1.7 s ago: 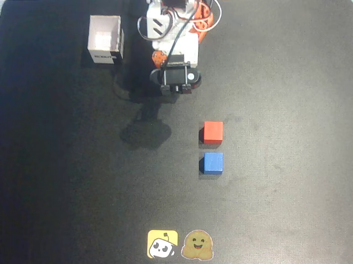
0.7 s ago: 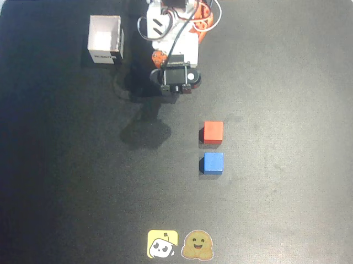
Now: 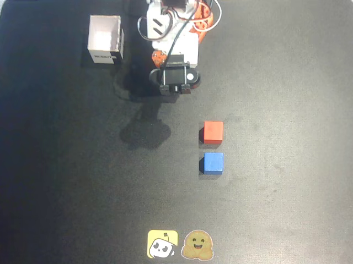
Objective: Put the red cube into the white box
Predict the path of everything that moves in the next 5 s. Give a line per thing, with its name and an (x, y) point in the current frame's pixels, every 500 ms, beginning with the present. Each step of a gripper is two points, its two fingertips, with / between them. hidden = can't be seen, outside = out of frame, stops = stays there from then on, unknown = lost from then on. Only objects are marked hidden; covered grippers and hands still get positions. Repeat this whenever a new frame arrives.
red cube: (213, 133) (213, 133) (213, 133) (213, 133) (213, 133) (213, 133) (213, 133) (213, 133) (212, 131) (200, 124) (143, 109)
gripper: (178, 91)/(177, 91) (177, 95)/(177, 95) (180, 98)/(180, 98) (213, 113)/(213, 113) (224, 118)/(215, 118) (225, 126)/(206, 126) (231, 132)/(210, 132) (230, 136)/(209, 136) (226, 137)/(215, 136) (218, 132)/(206, 132) (156, 122)/(144, 120)

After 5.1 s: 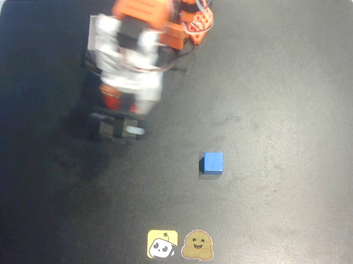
red cube: (126, 103) (96, 79) (92, 55) (98, 38) (100, 36) (101, 41) (102, 44) stops
gripper: (139, 117)/(127, 114) (94, 90)/(84, 84) (101, 59)/(90, 53) (110, 42)/(100, 35) (111, 41)/(102, 34) (109, 41)/(94, 30) (105, 39)/(104, 39) (106, 76)/(106, 76) (164, 106)/(164, 106) (176, 93)/(176, 93) (178, 91)/(178, 91)

